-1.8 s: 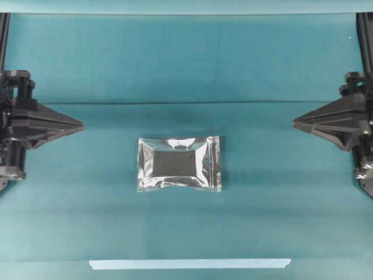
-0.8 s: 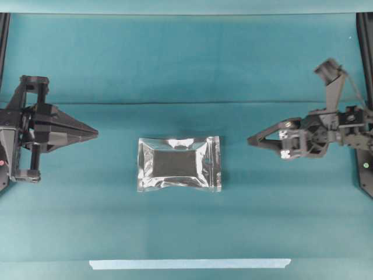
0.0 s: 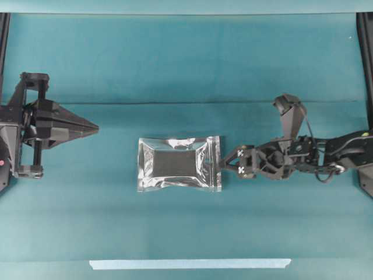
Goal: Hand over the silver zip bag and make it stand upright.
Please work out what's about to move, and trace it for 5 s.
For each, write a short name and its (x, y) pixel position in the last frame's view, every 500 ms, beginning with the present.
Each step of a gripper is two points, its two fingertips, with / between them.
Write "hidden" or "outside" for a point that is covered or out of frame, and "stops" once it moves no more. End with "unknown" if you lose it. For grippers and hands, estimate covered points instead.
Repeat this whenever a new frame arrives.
silver zip bag: (179, 164) (179, 164) (179, 164) (179, 164) (177, 163) (178, 159) (195, 152) (203, 152) (196, 151) (195, 145) (193, 148)
robot's left gripper: (100, 128)/(100, 128) (99, 128)/(99, 128) (97, 128)/(97, 128) (96, 127)/(96, 127) (95, 128)/(95, 128) (95, 128)/(95, 128) (91, 127)/(91, 127) (88, 128)/(88, 128) stops
robot's right gripper: (218, 163)/(239, 164) (208, 163)/(230, 164) (195, 159)/(217, 161) (192, 159)/(212, 161) (204, 160)/(205, 160) (196, 147)/(198, 147) (205, 131)/(206, 130) (207, 138)/(208, 136) (190, 143)/(190, 140) (196, 130)/(196, 127) (192, 135)/(191, 132)

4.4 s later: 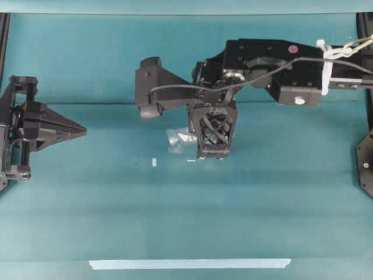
silver zip bag: (195, 145) (194, 148) (192, 151) (190, 151) stops
robot's left gripper: (88, 130)/(88, 130) (87, 129)/(87, 129) (87, 129)/(87, 129) (89, 129)/(89, 129) (91, 131)/(91, 131) (102, 119)/(103, 158) (136, 125)/(139, 161) (164, 135)/(167, 171) (189, 137)/(194, 172) (194, 142)/(197, 161) (196, 146)/(197, 157)
robot's right gripper: (196, 132)/(196, 129) (192, 134)/(192, 131) (190, 139)/(190, 136) (189, 141)/(188, 138) (186, 141)/(185, 138) stops

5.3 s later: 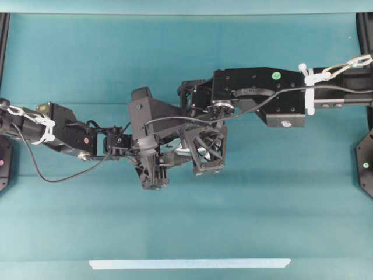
robot's right gripper: (187, 144)/(186, 141) (187, 145)/(186, 141) (190, 169)/(183, 130) (188, 159)/(184, 118) (201, 149)/(202, 106) (222, 154)/(223, 111) (235, 155)/(236, 111) (248, 155)/(248, 111) stops

